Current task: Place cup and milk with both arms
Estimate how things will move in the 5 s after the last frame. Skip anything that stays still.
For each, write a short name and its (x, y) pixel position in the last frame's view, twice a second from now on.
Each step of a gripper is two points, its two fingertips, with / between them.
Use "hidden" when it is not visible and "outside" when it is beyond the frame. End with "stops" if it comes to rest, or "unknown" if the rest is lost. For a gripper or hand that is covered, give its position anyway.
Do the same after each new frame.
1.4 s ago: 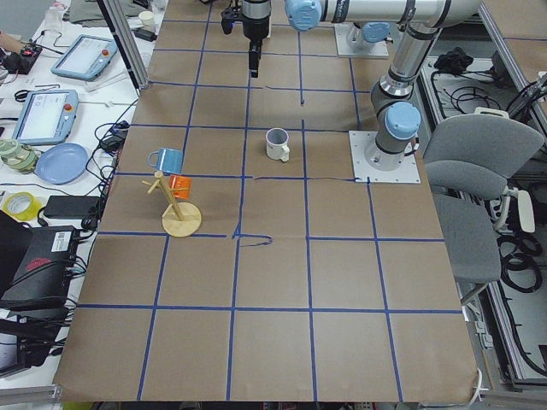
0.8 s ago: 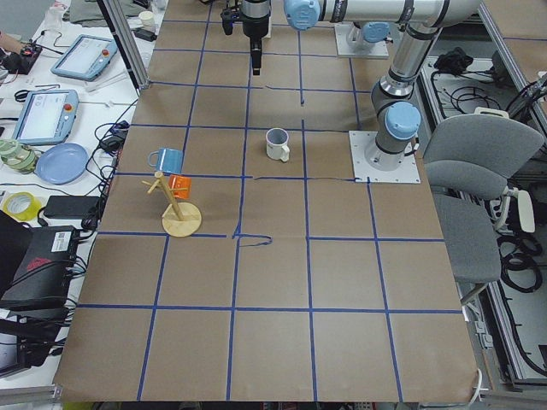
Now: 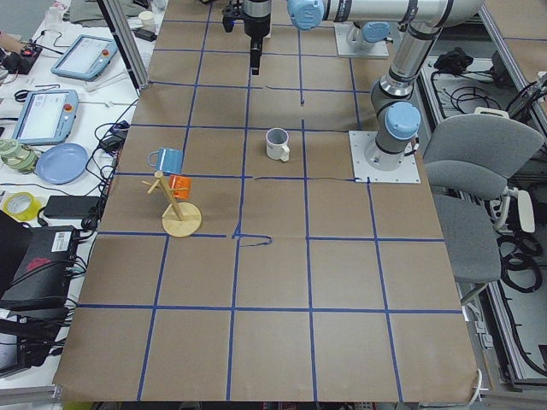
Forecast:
white mug: (277, 144) (277, 144) (277, 144) (277, 144) (277, 144) (272, 127) (267, 104) (265, 89) (266, 81) stops
milk carton: (262, 18) (262, 18) (262, 18) (262, 18) (262, 18) (262, 18) (262, 18) (262, 18) (262, 18) (263, 27) (264, 39)
black gripper: (255, 75)/(255, 67) (258, 112)/(257, 103) (262, 140)/(261, 130) (268, 147)/(267, 137) (274, 155)/(273, 144) (272, 135)/(271, 125) (268, 108)/(267, 99) (267, 92)/(266, 83) (270, 84)/(268, 76) (264, 82)/(263, 74) (257, 81)/(256, 73)

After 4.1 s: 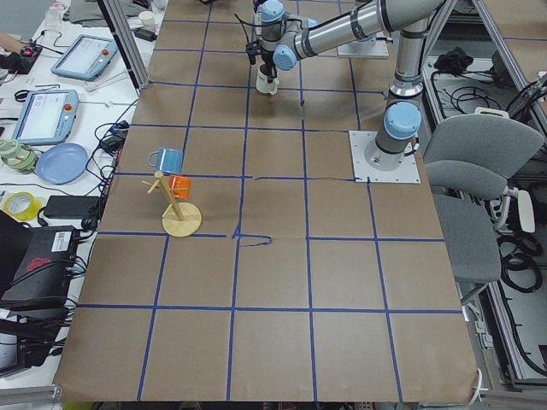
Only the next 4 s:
milk carton: (262, 18) (263, 29) (264, 41) (265, 52) stops
black gripper: (270, 83)/(268, 75) (263, 82)/(262, 74) (256, 81)/(255, 72) (249, 80)/(248, 71) (248, 77)/(248, 69) (247, 75)/(247, 67) (247, 73)/(247, 65) stops

